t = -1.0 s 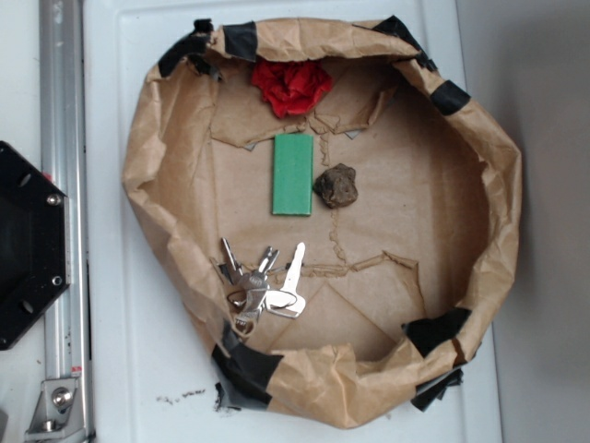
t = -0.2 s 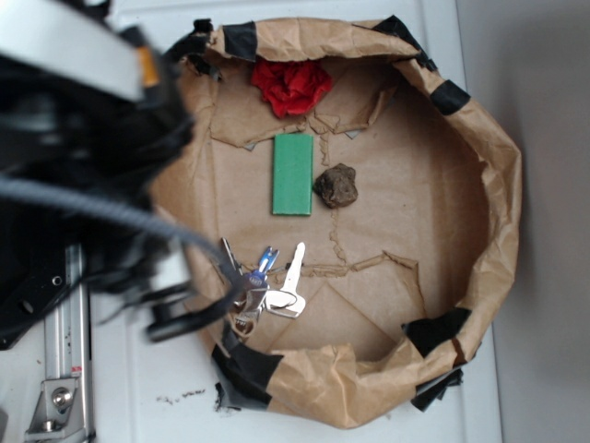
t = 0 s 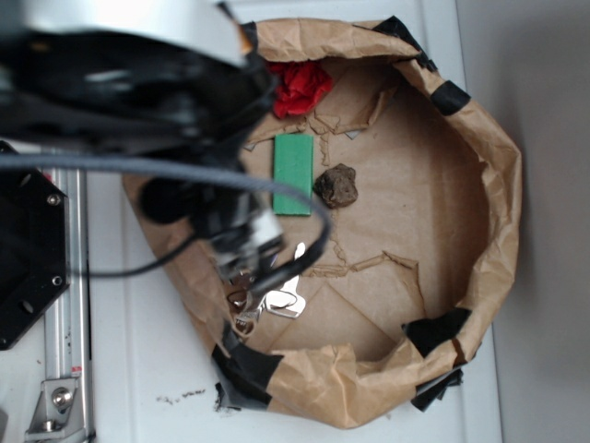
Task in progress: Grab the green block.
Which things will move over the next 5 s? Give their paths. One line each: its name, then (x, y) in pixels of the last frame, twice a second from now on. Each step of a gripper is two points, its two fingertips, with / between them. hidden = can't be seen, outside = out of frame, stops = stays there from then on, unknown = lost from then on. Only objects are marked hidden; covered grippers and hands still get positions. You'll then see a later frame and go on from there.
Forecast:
green block: (292, 174) hidden hidden hidden (294, 173) hidden hidden hidden (311, 167) hidden hidden
brown rock: (336, 186) (336, 186) (336, 186) (336, 186) (342, 183) (357, 178) (360, 177) (363, 175) (373, 166) (386, 147) (387, 148)
black robot gripper: (189, 198)/(245, 169) (250, 198)/(301, 163) (278, 197)/(315, 151) (269, 197)/(307, 162) (263, 189)/(310, 163) (274, 170)/(333, 153) (272, 161)/(333, 150) (270, 157)/(332, 149) (285, 161)/(348, 154) (297, 157)/(352, 153) (292, 174)/(346, 170)

